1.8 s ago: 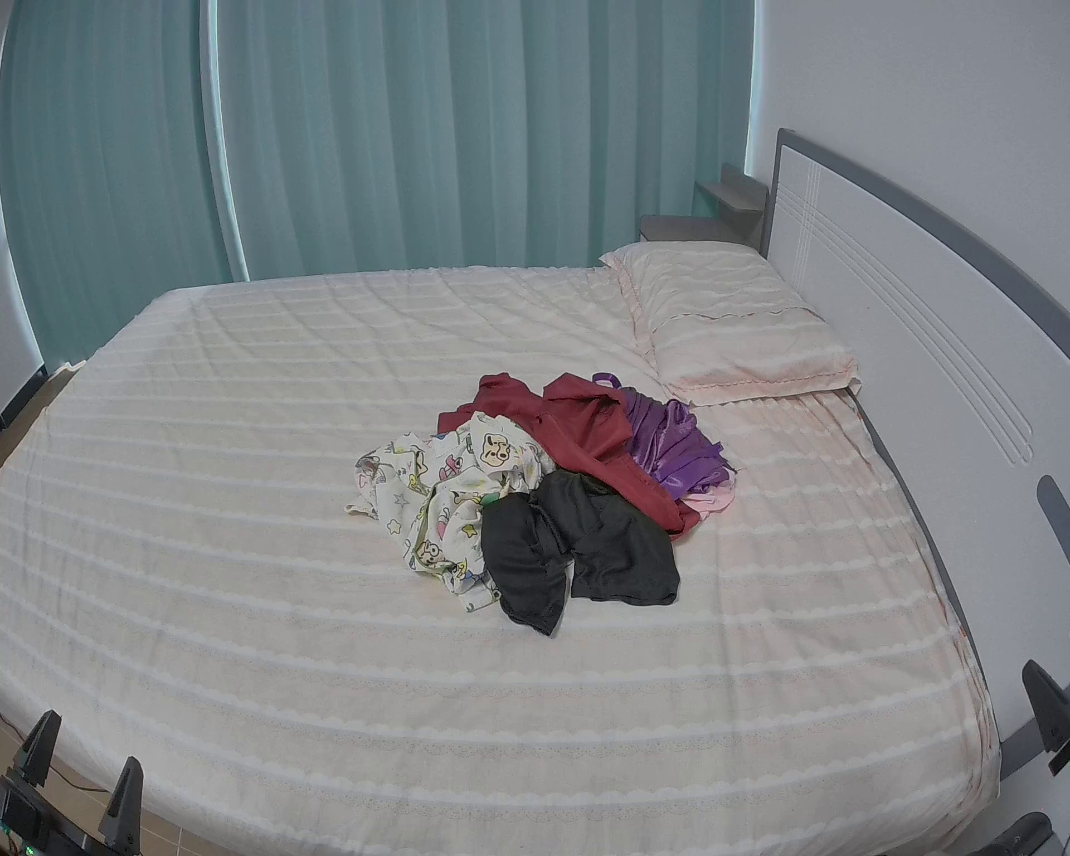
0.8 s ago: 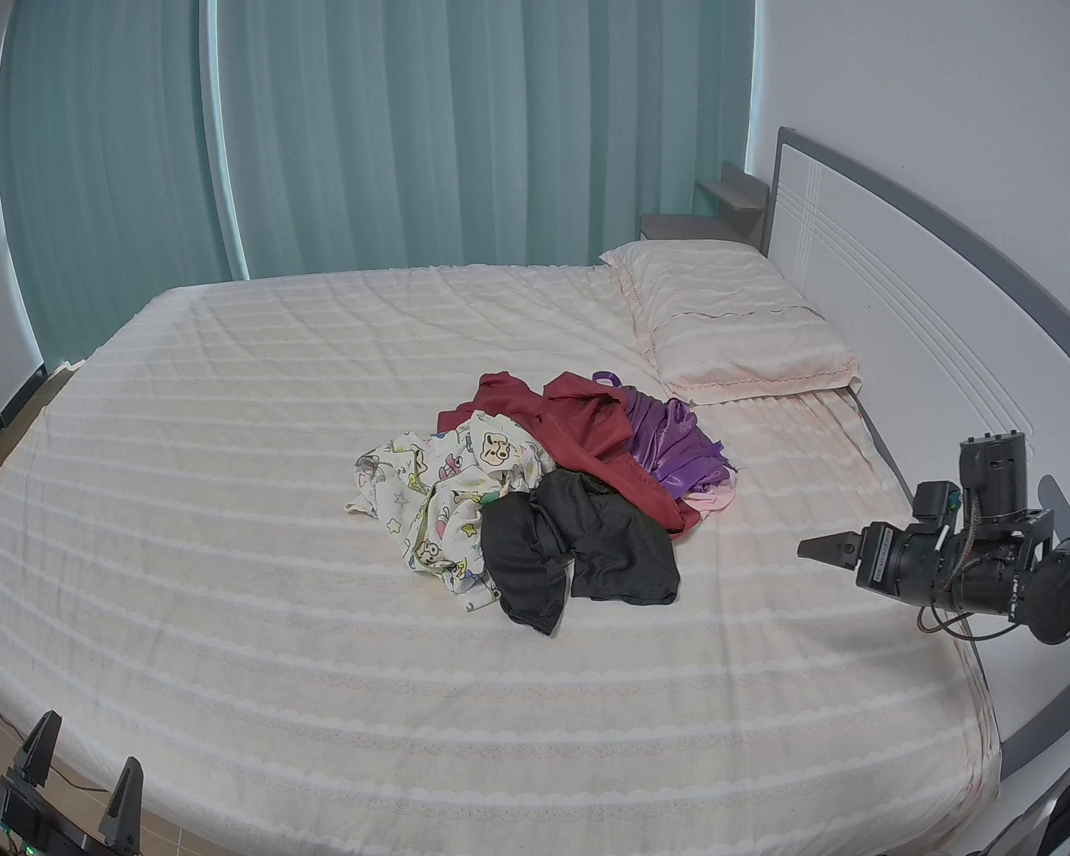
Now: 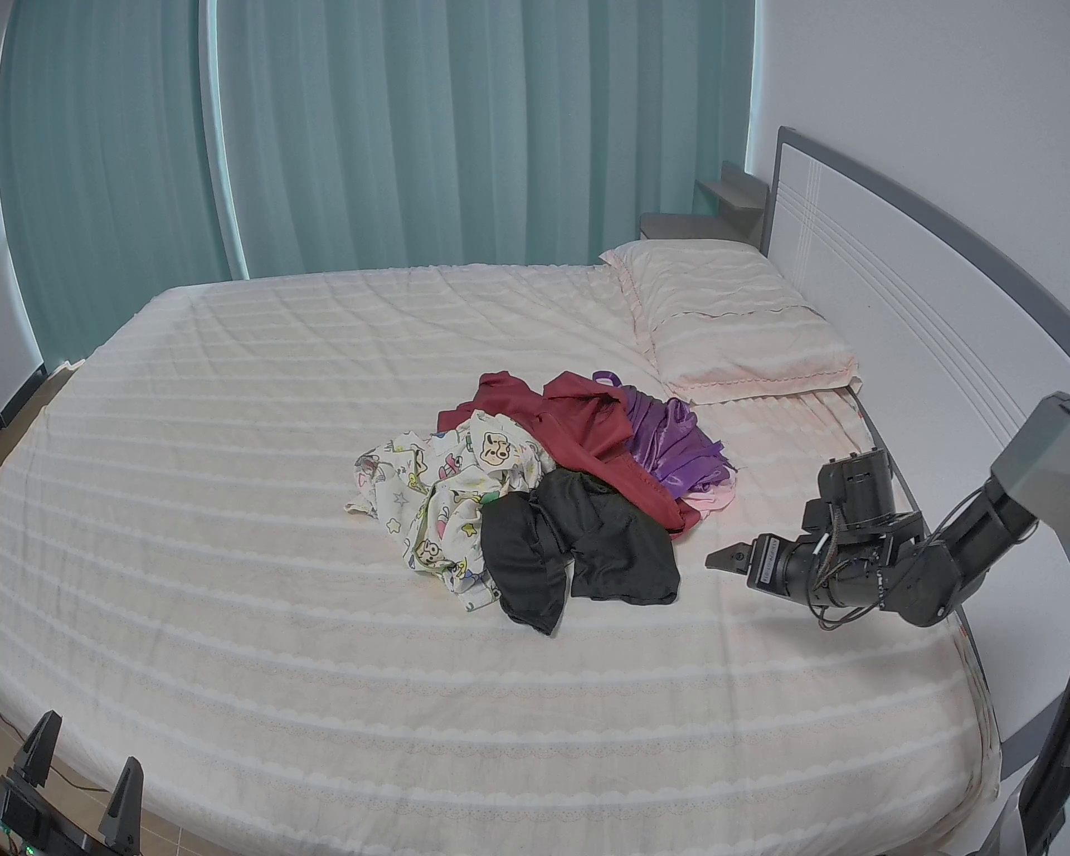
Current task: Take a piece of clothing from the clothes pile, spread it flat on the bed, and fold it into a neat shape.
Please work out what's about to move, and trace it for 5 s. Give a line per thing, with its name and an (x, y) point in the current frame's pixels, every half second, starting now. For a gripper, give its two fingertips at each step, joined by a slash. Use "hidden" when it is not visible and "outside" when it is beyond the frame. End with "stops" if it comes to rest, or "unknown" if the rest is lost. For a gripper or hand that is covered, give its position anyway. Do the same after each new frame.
robot's left gripper: (56, 715)/(132, 759) (56, 714)/(132, 758) (56, 714)/(132, 758) (56, 714)/(132, 758) (56, 715)/(132, 758) (56, 715)/(132, 759) (58, 710)/(132, 759) (127, 681)/(194, 740) (255, 677)/(325, 702) (364, 644)/(442, 621) (436, 622)/(511, 595)
robot's right gripper: (709, 560)/(772, 581) (661, 564)/(722, 582) (634, 556)/(694, 570) (619, 553)/(679, 567) (619, 567)/(658, 575) (646, 581)/(650, 582) (680, 608)/(683, 609) (688, 590)/(692, 591) stops

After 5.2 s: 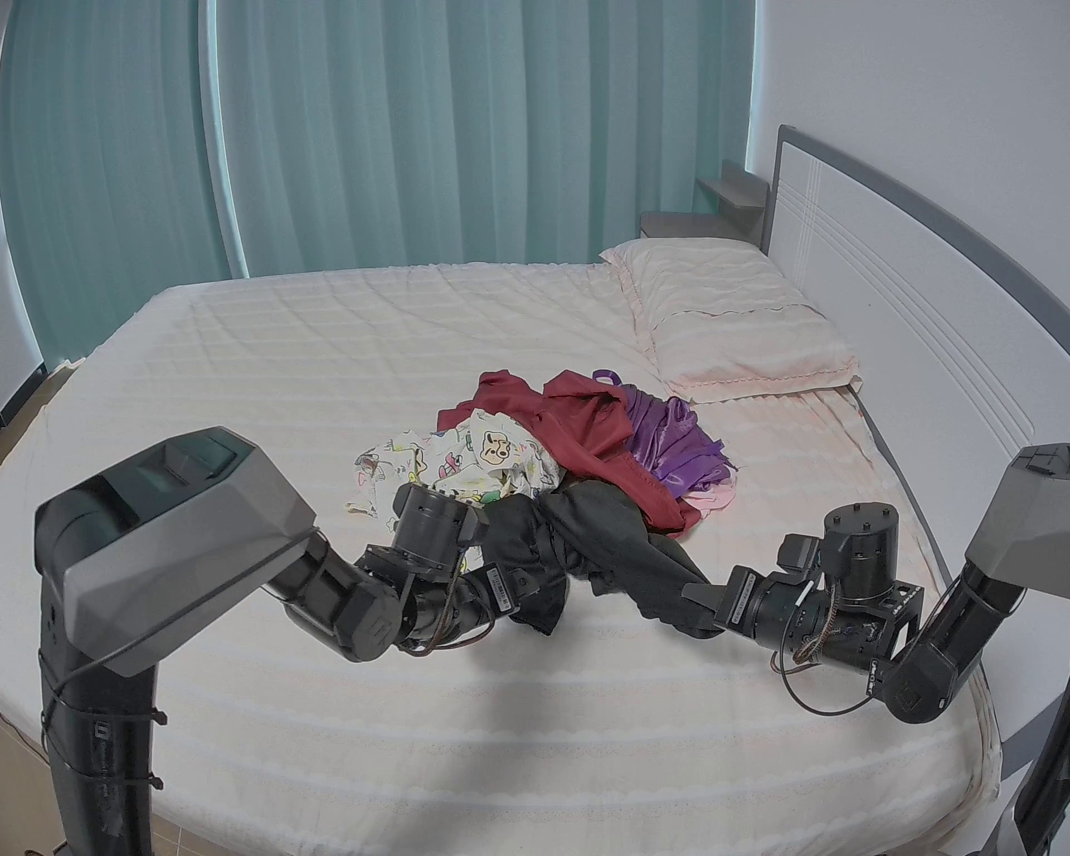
black T-shirt: (592, 557) (592, 558) (592, 558) (592, 558) (593, 558) (595, 559) (598, 561) (601, 563) (594, 571) (613, 572) (610, 578)
robot's left gripper: (460, 615)/(532, 586) (490, 623)/(558, 596) (498, 622)/(565, 594) (503, 614)/(568, 583) (507, 608)/(571, 577) (498, 616)/(564, 588) (530, 598)/(534, 596) (515, 607)/(519, 605) (496, 522)/(501, 519) (422, 404)/(427, 399) (394, 443)/(399, 438)
robot's right gripper: (687, 588)/(691, 589) (687, 593)/(690, 595) (687, 594)/(690, 595) (686, 597)/(689, 598) (685, 598)/(688, 600) (686, 597)/(689, 598) (687, 593)/(690, 594) (695, 597)/(698, 599) (705, 548)/(707, 549) (788, 345)/(789, 348) (779, 387)/(780, 390)

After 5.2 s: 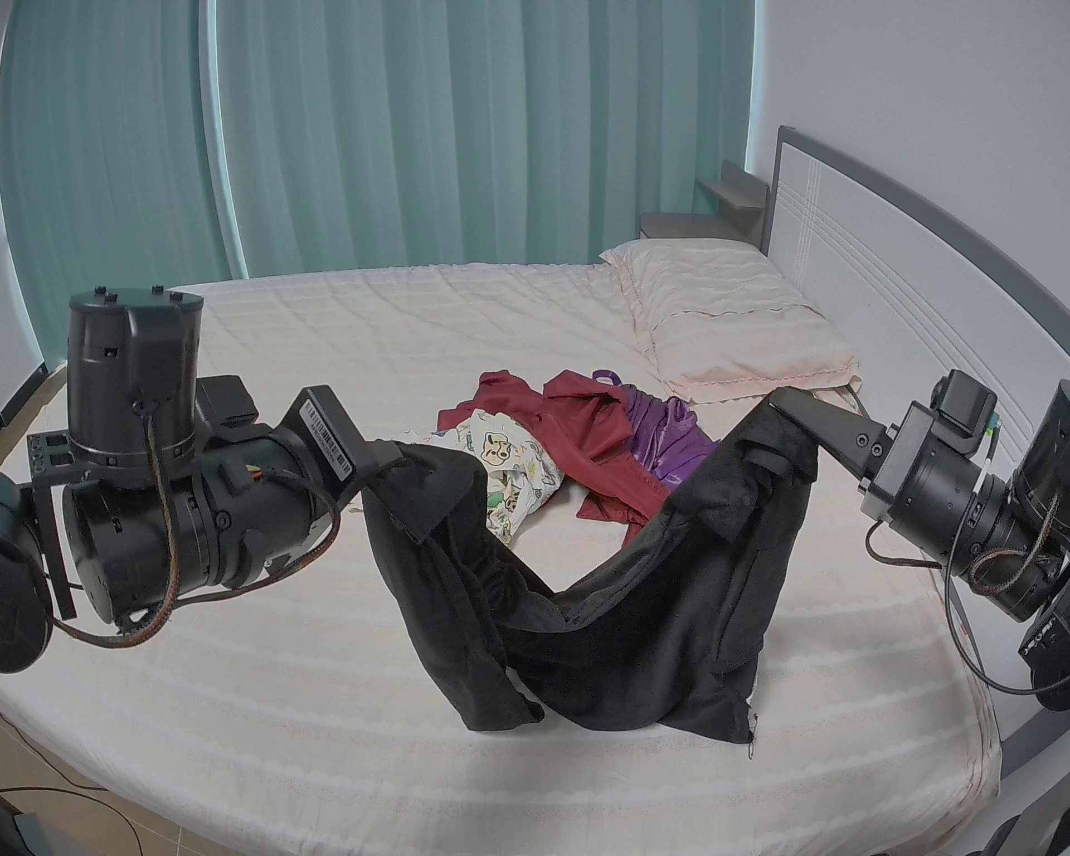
black T-shirt: (605, 582) (598, 574) (592, 571) (591, 565) (592, 557) (577, 527) (563, 529) (568, 543) (577, 558) (606, 523) (626, 498)
robot's left gripper: (391, 461)/(395, 456) (374, 481)/(379, 476) (360, 476)/(365, 471) (354, 471)/(358, 466) (334, 444)/(338, 438) (308, 398)/(311, 391) (324, 408)/(327, 402) (323, 419)/(326, 412) (322, 440)/(325, 434) (282, 421)/(285, 414) (249, 309)/(251, 301)
robot's right gripper: (779, 394)/(780, 397) (786, 395)/(787, 397) (788, 398)/(789, 400) (793, 389)/(793, 392) (801, 362)/(801, 366) (797, 326)/(798, 329) (725, 311)/(727, 314) (761, 337)/(763, 341) (798, 381)/(799, 384) (920, 336)/(917, 340) (952, 111)/(950, 117)

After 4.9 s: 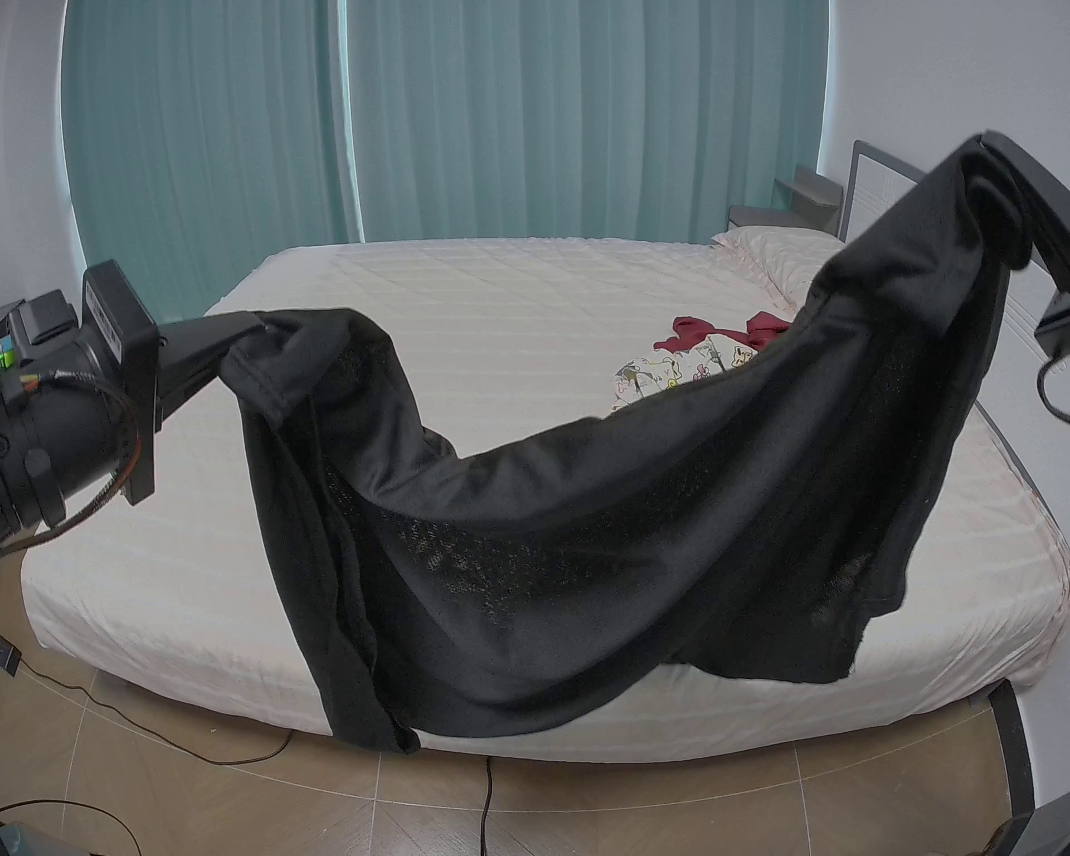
black T-shirt: (629, 495) (616, 509) (604, 524) (592, 538) (588, 591) (585, 629) (585, 647) (585, 657) stops
robot's left gripper: (251, 325)/(253, 318) (285, 309)/(287, 302) (339, 349)/(342, 344) (365, 377)/(368, 372) (384, 422)/(387, 418) (387, 479)/(422, 437) (381, 512)/(431, 452) (369, 544)/(421, 486) (370, 583)/(417, 517) (378, 598)/(421, 530) (383, 611)/(427, 545)
robot's right gripper: (982, 123)/(979, 129) (831, 149)/(833, 154) (776, 213)/(778, 217) (751, 256)/(753, 259) (731, 317)/(734, 321) (709, 387)/(716, 394) (711, 401)/(756, 448) (721, 498)/(771, 534) (732, 560)/(787, 582) (698, 587)/(753, 598) (746, 581)/(749, 582)

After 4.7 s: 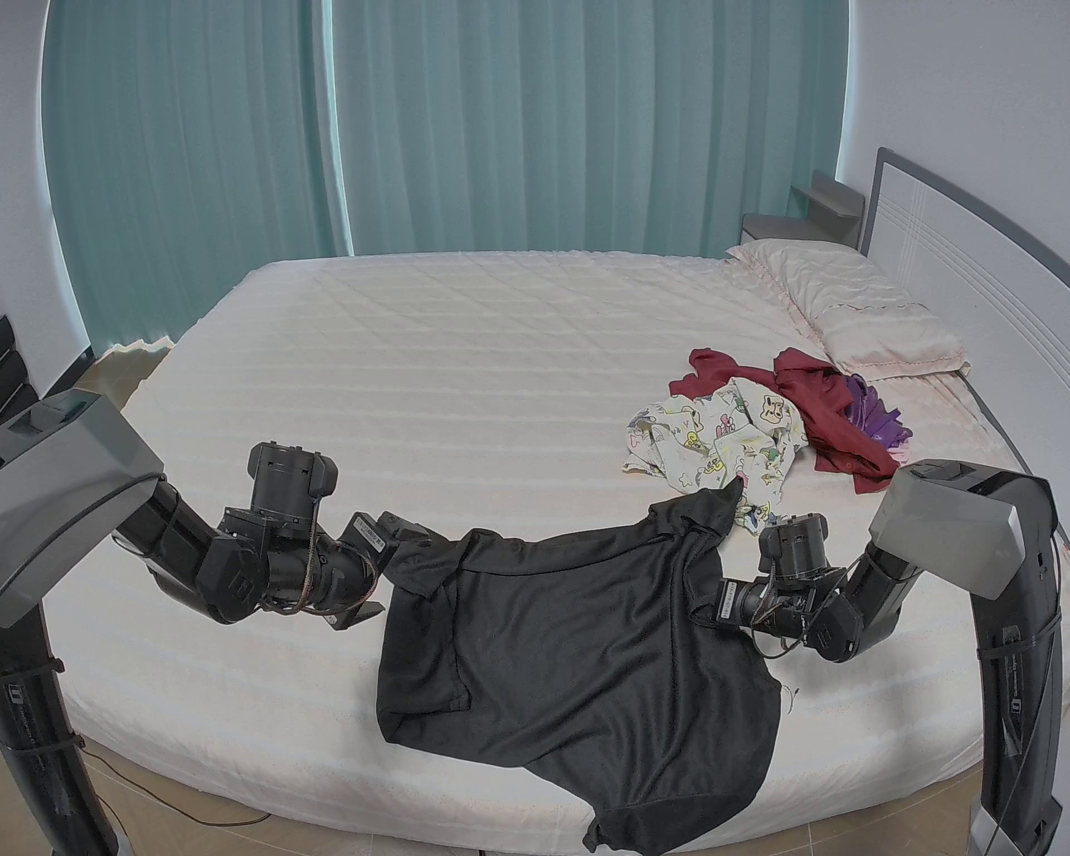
robot's left gripper: (380, 605)/(424, 538) (383, 613)/(427, 547) (383, 616)/(427, 551) (383, 618)/(428, 553) (383, 620)/(428, 555) (382, 626)/(428, 562) (391, 641)/(452, 593) (380, 682)/(461, 678) (378, 701)/(459, 702) (286, 712)/(364, 712) (260, 707)/(340, 700)
robot's right gripper: (718, 596)/(732, 599) (771, 557)/(774, 558) (721, 564)/(768, 583) (700, 583)/(728, 593) (741, 564)/(744, 565) (770, 512)/(773, 514) (748, 525)/(798, 552) (754, 538)/(804, 564) stops

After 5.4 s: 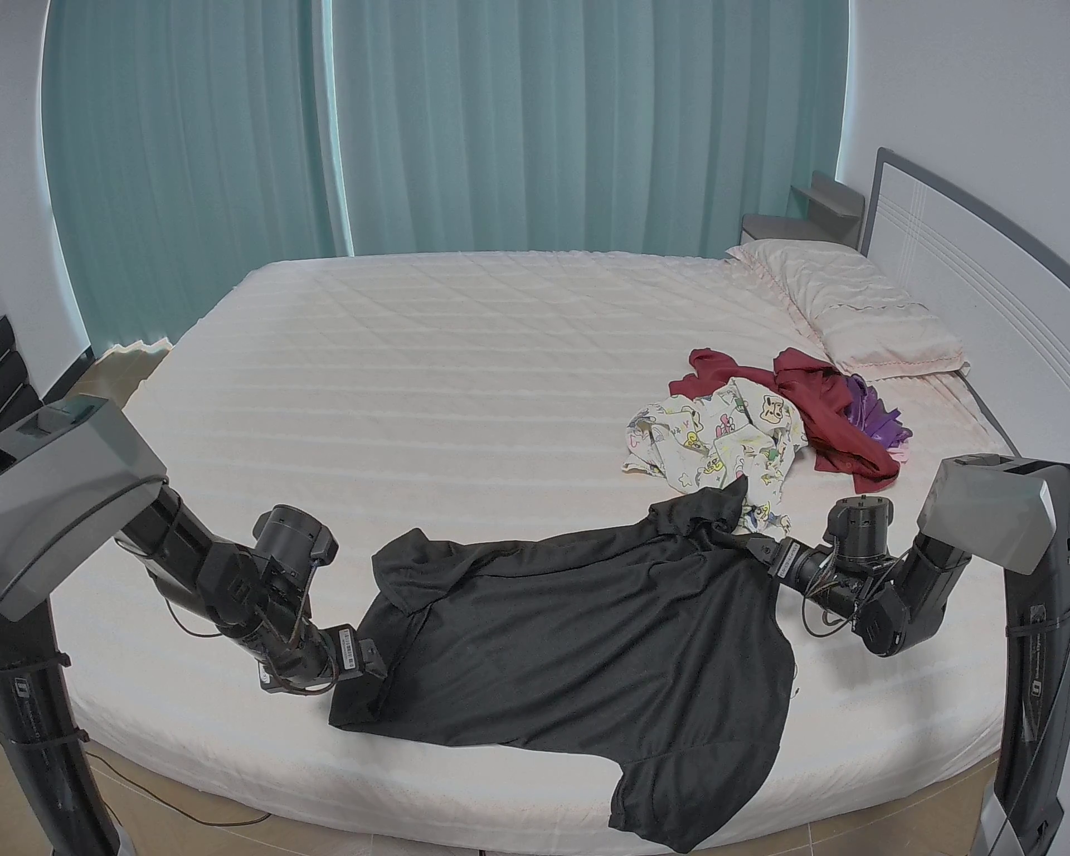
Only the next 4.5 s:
black T-shirt: (582, 649) (582, 649) (580, 656) (578, 663) (577, 669) (577, 669) (574, 667) (568, 664) (562, 655) (556, 647)
robot's left gripper: (306, 690)/(382, 675) (319, 708)/(367, 706) (312, 740)/(317, 740) (273, 762)/(305, 766) (270, 703)/(352, 694) (331, 654)/(402, 627) (372, 631)/(377, 629) (369, 561)/(372, 559) (347, 486)/(350, 483) (345, 506)/(348, 504)
robot's right gripper: (752, 542)/(803, 568) (750, 542)/(801, 568) (750, 565)/(801, 589) (751, 591)/(803, 612) (745, 588)/(797, 609) (734, 583)/(787, 605) (734, 583)/(786, 605) (734, 581)/(786, 604) (733, 550)/(782, 578) (712, 531)/(762, 558)

